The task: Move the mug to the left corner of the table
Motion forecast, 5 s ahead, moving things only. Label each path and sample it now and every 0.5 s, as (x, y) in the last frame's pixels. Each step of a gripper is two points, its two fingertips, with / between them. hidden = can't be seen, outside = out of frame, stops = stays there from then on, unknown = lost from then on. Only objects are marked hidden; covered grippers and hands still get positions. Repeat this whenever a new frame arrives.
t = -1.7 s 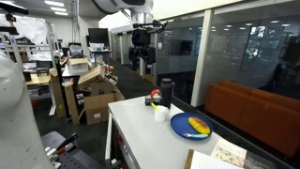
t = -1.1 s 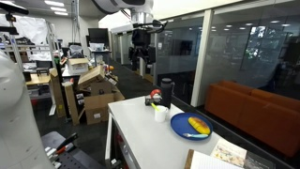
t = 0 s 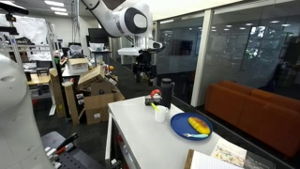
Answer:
gripper: (151, 85)/(139, 83) (158, 95)/(147, 92) (165, 98)/(154, 95) (170, 99)/(159, 96) (170, 99)/(160, 96) (169, 105)/(158, 101) (171, 106)/(160, 103) (171, 111)/(161, 107) (171, 113)/(160, 109) (170, 115)/(160, 111) (167, 115)/(161, 113)

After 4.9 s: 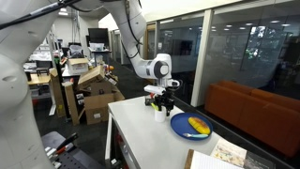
white mug: (161, 114) (161, 114) (160, 114) (158, 108) (151, 101) (143, 97) (136, 96) (130, 97) (124, 98) (121, 99) (120, 100)
yellow highlighter: (157, 109) (157, 110) (157, 110) (155, 104) (149, 97) (140, 94) (133, 92) (127, 93) (122, 94) (118, 96) (118, 97)
gripper: (168, 115)/(161, 112) (165, 115)/(163, 114) (165, 113)/(164, 113) (165, 105)/(164, 105) (157, 98)/(156, 98) (148, 94)/(148, 94) (141, 93)/(141, 93) (135, 93)/(134, 93) (129, 94)/(128, 94) (126, 95)/(125, 95) (125, 96)/(124, 96)

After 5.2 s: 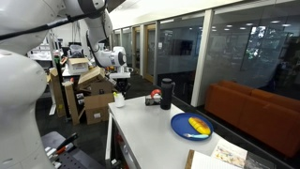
gripper: (124, 97)/(124, 97) (125, 96)/(125, 97) (126, 97)/(125, 97) (126, 97)/(125, 97) (126, 97)/(126, 97) (127, 97)/(125, 97) (129, 94)/(125, 94) (130, 90)/(127, 90) (135, 84)/(133, 85) (144, 84)/(138, 84) (154, 87)/(145, 86)

